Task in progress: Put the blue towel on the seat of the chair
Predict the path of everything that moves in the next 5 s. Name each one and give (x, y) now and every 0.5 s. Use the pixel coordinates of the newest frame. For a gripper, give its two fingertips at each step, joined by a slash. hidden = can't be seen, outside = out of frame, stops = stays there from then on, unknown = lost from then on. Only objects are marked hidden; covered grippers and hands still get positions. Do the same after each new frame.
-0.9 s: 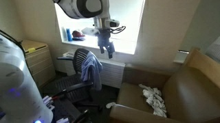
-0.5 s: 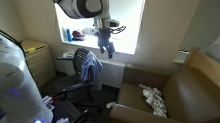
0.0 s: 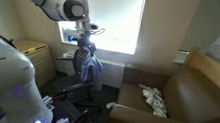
gripper: (92, 56)/(83, 53) (83, 57)/(74, 56) (89, 58)/(82, 56) (86, 62)/(80, 60) (86, 64)/(79, 62) (86, 61)/(79, 60) (89, 63)/(82, 61) (91, 67)/(84, 65) (91, 69)/(88, 68) (91, 68)/(87, 67) (91, 67)/(87, 65)

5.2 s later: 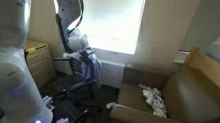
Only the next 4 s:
blue towel: (92, 67) (92, 67) (90, 60) (80, 43) (70, 36) (73, 44) (75, 53) (75, 63) (75, 69)
gripper: (91, 67)/(88, 66) (90, 63)/(90, 63) (87, 42)/(86, 42) (70, 17)/(70, 17) outside (56, 1)/(55, 1) (63, 30)/(62, 30) (66, 36)/(65, 35) (68, 39)/(63, 36)

